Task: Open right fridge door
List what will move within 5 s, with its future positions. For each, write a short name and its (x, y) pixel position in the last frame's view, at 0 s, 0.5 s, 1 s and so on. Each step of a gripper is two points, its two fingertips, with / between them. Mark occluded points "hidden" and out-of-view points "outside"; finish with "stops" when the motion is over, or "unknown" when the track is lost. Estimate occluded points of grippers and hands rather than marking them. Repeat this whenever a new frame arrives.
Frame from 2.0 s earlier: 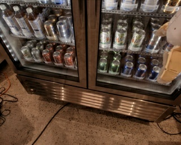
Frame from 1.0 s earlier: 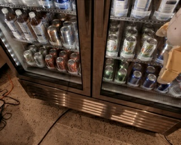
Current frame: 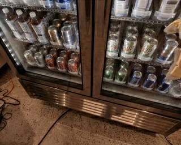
robot gripper: (164, 31)/(167, 77) (167, 34)/(177, 77) (159, 37)/(174, 76) (158, 35)/(172, 76) (151, 36)/(167, 78) (142, 36)/(160, 79) (127, 39)/(149, 84) (119, 41)/(143, 88) (117, 42)/(142, 89) (120, 41)/(144, 90) (122, 41)/(145, 90)

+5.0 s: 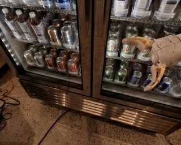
robot gripper: (122, 41)/(145, 90) (126, 40)/(141, 89) (130, 38)/(138, 88) (131, 34)/(136, 84) (128, 24)/(132, 71) (130, 18)/(133, 69) (132, 12)/(135, 67) (129, 8)/(134, 66) (118, 9)/(129, 67) (112, 10)/(124, 68) (113, 12)/(120, 70)

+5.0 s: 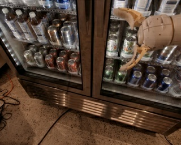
robot gripper: (113, 12)/(120, 70) (126, 13)/(118, 71) (131, 14)/(117, 71) (122, 25)/(113, 77) (117, 33)/(111, 82) (115, 33)/(111, 80) (114, 33)/(113, 76) (114, 29)/(113, 72) (114, 21)/(112, 63) (111, 15)/(109, 58) (103, 12)/(103, 59)

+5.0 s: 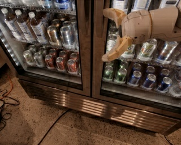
robot gripper: (103, 12)/(103, 59) (103, 12)/(103, 59) (103, 12)/(104, 58) (99, 8)/(101, 54) (94, 4)/(98, 50) (94, 4)/(98, 50) (94, 5)/(98, 50) (94, 7)/(97, 51) (92, 10)/(96, 51) (90, 14)/(96, 51) (88, 21)/(94, 56)

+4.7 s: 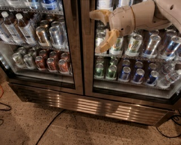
robot gripper: (90, 15)/(96, 52) (87, 24)/(94, 58) (87, 22)/(93, 57) (86, 13)/(93, 54) (85, 8)/(93, 52) (91, 7)/(90, 52) (92, 8)/(88, 53) (89, 12)/(86, 55) (85, 13)/(83, 53) (82, 10)/(79, 49) (78, 8)/(76, 49)

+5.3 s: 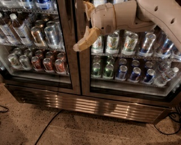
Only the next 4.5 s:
robot gripper: (76, 5)/(74, 48) (75, 7)/(69, 34) (75, 7)/(70, 22) (75, 8)/(72, 21) (74, 8)/(72, 19) (74, 8)/(73, 18) (71, 8)/(70, 17) (69, 7)/(68, 15) (68, 7)/(67, 15) (66, 7)/(65, 14)

